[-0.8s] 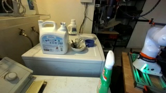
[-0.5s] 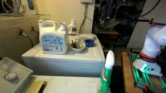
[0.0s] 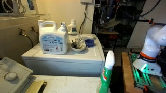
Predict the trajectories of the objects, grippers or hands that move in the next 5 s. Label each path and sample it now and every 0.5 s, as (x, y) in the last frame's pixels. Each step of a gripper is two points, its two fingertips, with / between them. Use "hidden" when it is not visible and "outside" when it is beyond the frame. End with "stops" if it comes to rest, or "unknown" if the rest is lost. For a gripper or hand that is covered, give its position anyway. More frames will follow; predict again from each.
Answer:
metal spoon: (79, 43) (79, 43) (79, 43) (79, 43) (79, 43) (79, 43) (79, 43) (79, 44) (78, 43) (82, 36) (91, 39)
gripper: (108, 19)/(107, 22) (108, 19)/(107, 22) (98, 24)/(100, 28) (85, 31)/(88, 36) (83, 33)/(86, 38) (82, 36)/(86, 40) (80, 39)/(84, 42) (81, 40)/(83, 41) (81, 40)/(82, 41) (85, 32)/(86, 33) (96, 35)/(97, 35)

